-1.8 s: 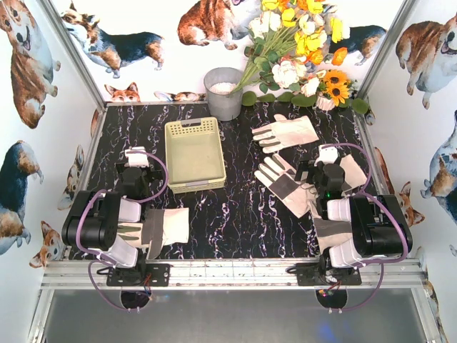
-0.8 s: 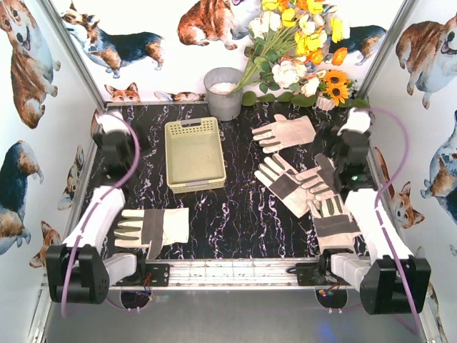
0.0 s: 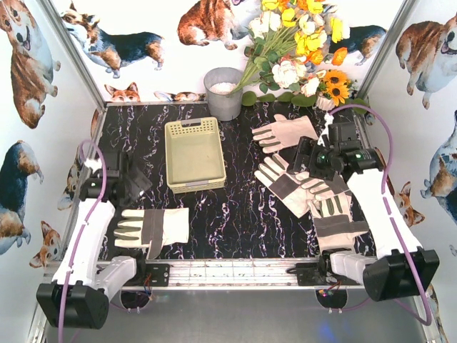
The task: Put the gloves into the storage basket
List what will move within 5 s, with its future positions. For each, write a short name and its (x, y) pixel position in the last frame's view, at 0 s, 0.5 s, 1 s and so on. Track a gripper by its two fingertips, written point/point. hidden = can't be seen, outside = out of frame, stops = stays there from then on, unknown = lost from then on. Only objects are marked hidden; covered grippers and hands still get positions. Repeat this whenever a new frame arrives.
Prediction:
white and gray work glove: (153, 229) (153, 229) (154, 229) (148, 216) (152, 206) (191, 220) (206, 227) (208, 226) stops
robot's left gripper: (128, 204)/(148, 186) (142, 218)/(153, 200) (148, 222)/(153, 213) (146, 217)/(146, 217) (145, 184)/(145, 184) (207, 207)/(207, 207) (214, 213)/(227, 221) (186, 219)/(198, 220) (172, 225)/(184, 222) (178, 228)/(183, 227) (168, 220)/(187, 215)
robot's right gripper: (288, 169)/(308, 174) (284, 162)/(301, 171) (285, 165)/(302, 176) (284, 167)/(301, 177) (277, 167)/(294, 178) (265, 175)/(282, 185) (262, 185)/(279, 195) (239, 207)/(253, 212) (222, 220)/(227, 222) (222, 217)/(225, 217) (224, 207)/(233, 209)

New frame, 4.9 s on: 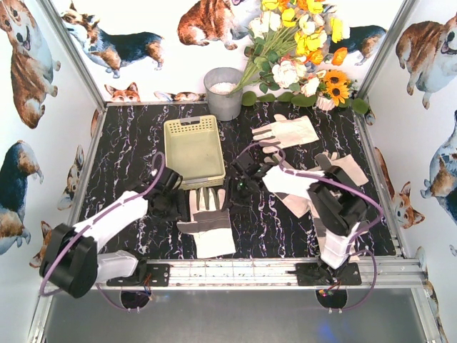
white and gray work glove: (286, 186) (286, 186) (286, 186) (285, 186) (289, 180) (272, 185) (255, 204) (251, 218) stops
robot's left gripper: (170, 225)/(186, 221) (161, 195)/(186, 188) (166, 175)/(190, 167) (165, 169)/(189, 161) (162, 168)/(186, 159) (181, 160)/(201, 153) (215, 176)/(229, 176) (236, 204)/(243, 206) (237, 206)/(244, 209) (235, 211)/(243, 214) (240, 193)/(254, 202)
robot's right gripper: (223, 211)/(229, 213) (256, 183)/(274, 184) (282, 177)/(299, 172) (291, 178)/(294, 176) (293, 159)/(293, 159) (283, 167)/(283, 167) (269, 213)/(270, 213) (266, 210)/(266, 210) (265, 209)/(265, 209) (266, 214)/(266, 214) (263, 204)/(263, 204)

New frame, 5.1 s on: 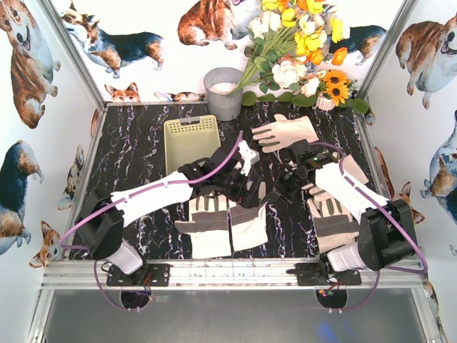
white and gray work glove: (248, 216) (249, 211) (253, 208) (261, 203) (268, 200) (272, 198) (273, 199) (274, 200) (276, 201) (278, 204) (276, 207)
robot's left gripper: (243, 195)/(259, 204) (257, 195)/(266, 199) (265, 198)/(265, 198) (271, 189)/(271, 189) (275, 185)/(275, 185) (279, 185)/(279, 185) (279, 186)/(279, 186) (279, 186)/(279, 186) (281, 187)/(281, 187) (282, 183)/(286, 183) (280, 187)/(280, 187)
robot's right gripper: (262, 203)/(263, 203) (259, 193)/(259, 193) (262, 193)/(262, 193) (270, 174)/(279, 182) (277, 185)/(281, 191) (276, 196)/(281, 200) (280, 190)/(287, 195) (281, 184)/(286, 189) (281, 192)/(281, 192) (283, 194)/(283, 194) (286, 198)/(286, 198)

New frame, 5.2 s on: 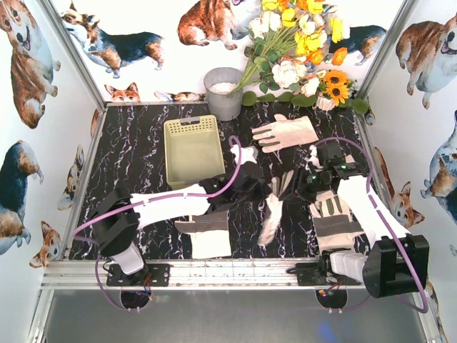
white and gray work glove: (208, 224) (196, 225) (182, 227) (181, 227) (181, 227) (181, 227) (181, 227) (181, 227) (181, 227) (193, 226) (231, 224)
white and gray work glove: (273, 207) (235, 216) (224, 217) (223, 216) (225, 215) (233, 216) (243, 217) (249, 213) (262, 210) (266, 210) (276, 211)
robot's left gripper: (272, 190)/(272, 190) (233, 204)/(233, 204) (231, 201)/(231, 201) (233, 199)/(233, 199) (235, 196)/(235, 196) (243, 192)/(243, 192) (246, 196)/(246, 196) (227, 200)/(246, 194) (202, 222)/(214, 217) (202, 227)/(211, 225) (249, 221)/(256, 220)
robot's right gripper: (280, 199)/(284, 202) (273, 198)/(284, 205) (252, 203)/(262, 212) (233, 207)/(243, 214) (235, 199)/(244, 209) (232, 198)/(242, 207) (238, 209)/(245, 213) (250, 207)/(250, 207) (261, 205)/(261, 205) (264, 206)/(264, 206) (274, 209)/(274, 209)

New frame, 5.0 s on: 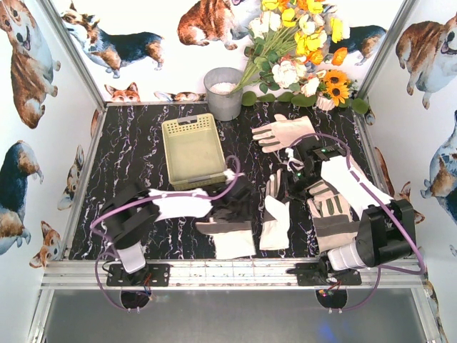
white and gray work glove: (276, 211) (280, 213) (275, 215) (272, 217) (266, 218) (259, 220) (247, 222) (241, 225) stops
robot's left gripper: (246, 221)/(254, 220) (249, 215)/(259, 213) (247, 209)/(257, 209) (258, 209)/(268, 209) (259, 209)/(268, 209) (249, 214)/(249, 214) (236, 217)/(236, 217) (220, 225)/(220, 225) stops
robot's right gripper: (273, 208)/(273, 208) (278, 209)/(278, 209) (272, 211)/(272, 211) (268, 212)/(268, 212) (263, 213)/(263, 213) (257, 212)/(262, 212) (248, 211)/(259, 212) (244, 206)/(261, 207) (255, 221)/(265, 223) (253, 223)/(260, 224) (259, 222)/(259, 222)

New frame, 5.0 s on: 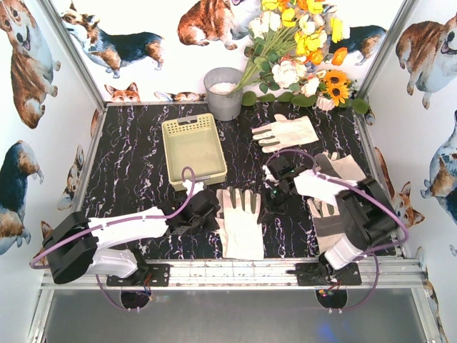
robot's left gripper: (218, 227)/(218, 227) (216, 224)/(216, 224) (212, 227)/(212, 227) (211, 229)/(211, 229) (210, 230)/(213, 229) (204, 226)/(216, 223) (223, 226)/(228, 225) (227, 225)/(229, 224) (228, 228)/(229, 228) (228, 228)/(230, 227) (210, 212)/(230, 208)
robot's right gripper: (259, 223)/(259, 223) (258, 214)/(258, 214) (253, 218)/(253, 218) (252, 216)/(252, 216) (254, 218)/(254, 218) (255, 209)/(265, 210) (257, 216)/(269, 221) (254, 216)/(265, 220) (247, 218)/(257, 223) (250, 224)/(250, 224) (254, 217)/(254, 217)

